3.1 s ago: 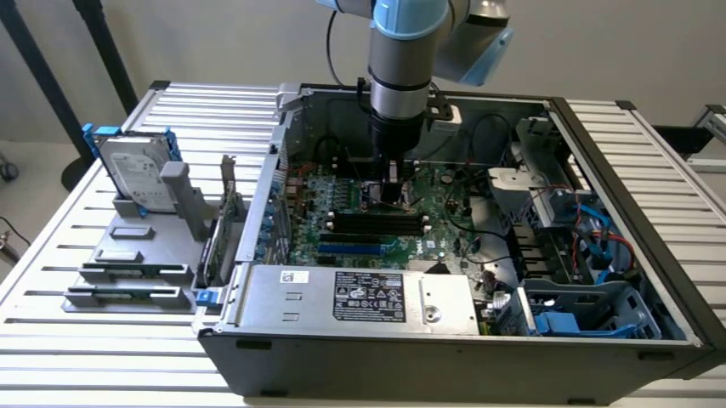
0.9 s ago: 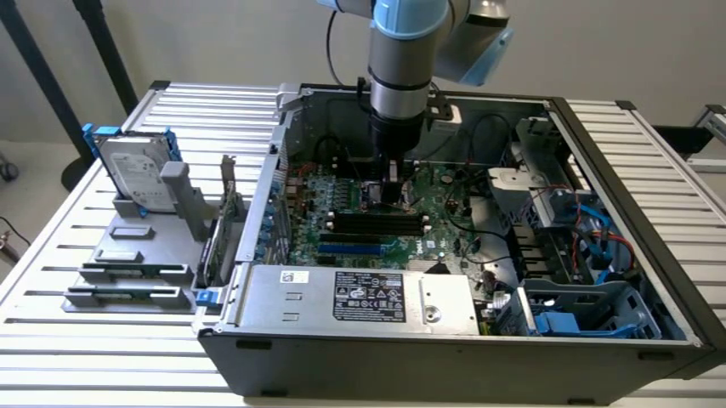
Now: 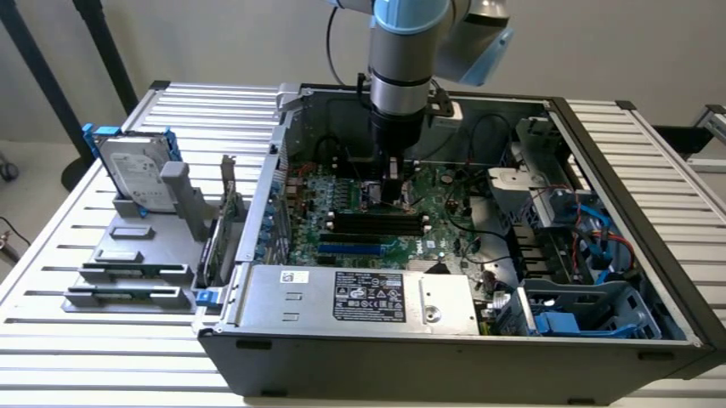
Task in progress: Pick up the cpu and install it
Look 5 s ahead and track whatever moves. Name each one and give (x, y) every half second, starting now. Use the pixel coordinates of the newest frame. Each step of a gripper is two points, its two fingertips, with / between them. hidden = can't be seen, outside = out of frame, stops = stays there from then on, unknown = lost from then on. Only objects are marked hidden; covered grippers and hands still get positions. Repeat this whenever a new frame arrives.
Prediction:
gripper: (387, 207)/(386, 185) (386, 204)/(385, 182) (384, 200)/(383, 181) (375, 195)/(375, 185) (365, 190)/(365, 189) (358, 189)/(358, 189) (358, 189)/(358, 189) (358, 189)/(358, 189) (360, 189)/(360, 188) (374, 182)/(374, 181) (388, 175)/(388, 174)

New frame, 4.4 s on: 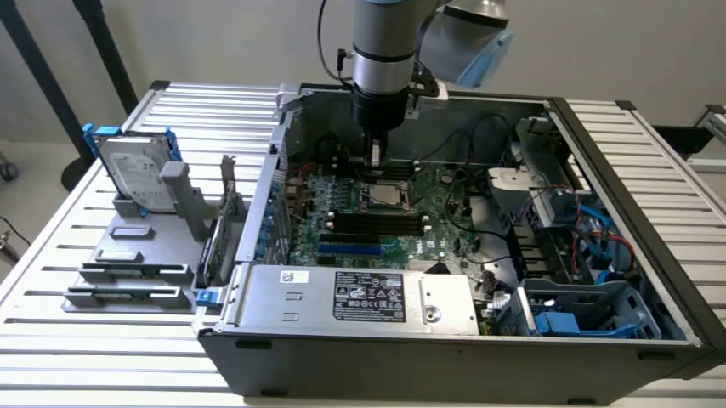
gripper: (371, 183)/(371, 183) (385, 176)/(385, 176) (400, 171)/(400, 171) (414, 169)/(414, 169) (429, 167)/(429, 167) (443, 166)/(443, 166) (450, 168)/(450, 167) (450, 173)/(450, 173) (449, 180)/(449, 180) (445, 182)/(445, 182) (439, 182)/(439, 182)

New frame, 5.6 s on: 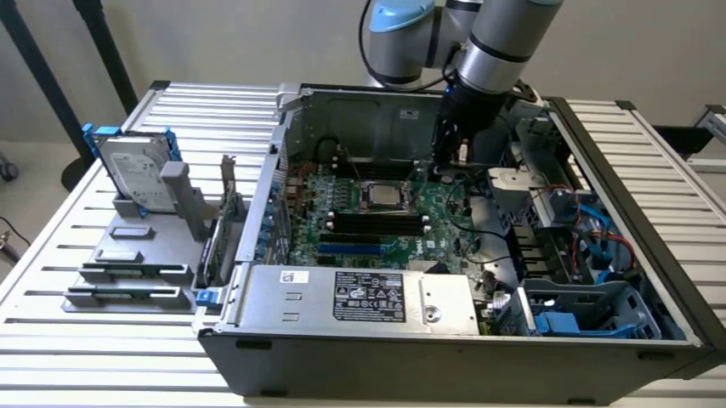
metal CPU socket lever: (408, 185) (407, 185) (405, 185) (403, 186) (401, 187) (398, 187) (396, 188) (392, 190) (389, 192) (387, 195) (385, 198)
gripper: (433, 182)/(433, 182) (428, 182)/(428, 181) (422, 181)/(422, 181) (415, 181)/(415, 181) (406, 181)/(406, 181) (399, 182)/(399, 182) (390, 183)/(390, 182) (380, 182)/(380, 182) (375, 183)/(375, 183) (371, 185)/(371, 185) (366, 188)/(366, 188)

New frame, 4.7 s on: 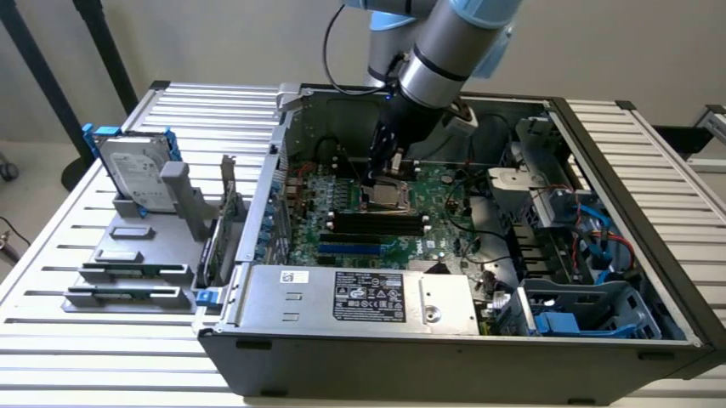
gripper: (368, 187)/(368, 186) (366, 189)/(366, 189) (365, 190)/(365, 190) (365, 192)/(365, 191) (364, 194)/(364, 194) (364, 196)/(364, 196) (364, 196)/(364, 196) (361, 194)/(361, 194) (354, 194)/(354, 193) (348, 193)/(348, 193) (348, 193)/(348, 193)

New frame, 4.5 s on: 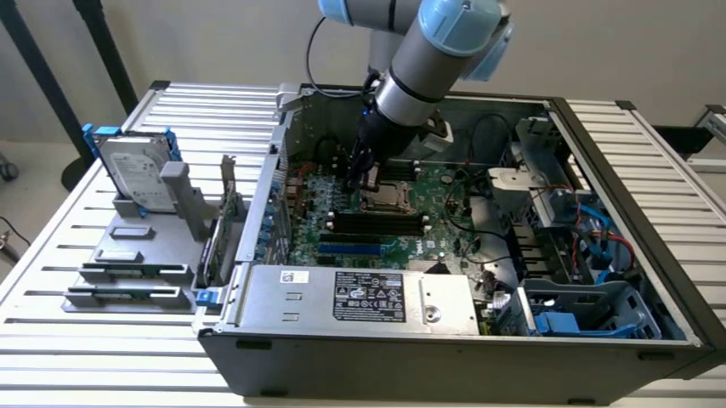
gripper: (348, 193)/(348, 193) (348, 193)/(348, 193) (348, 193)/(348, 193) (348, 193)/(348, 193) (346, 194)/(346, 193) (337, 193)/(337, 193) (333, 189)/(333, 189) (332, 185)/(332, 184) (332, 182)/(332, 181) stops

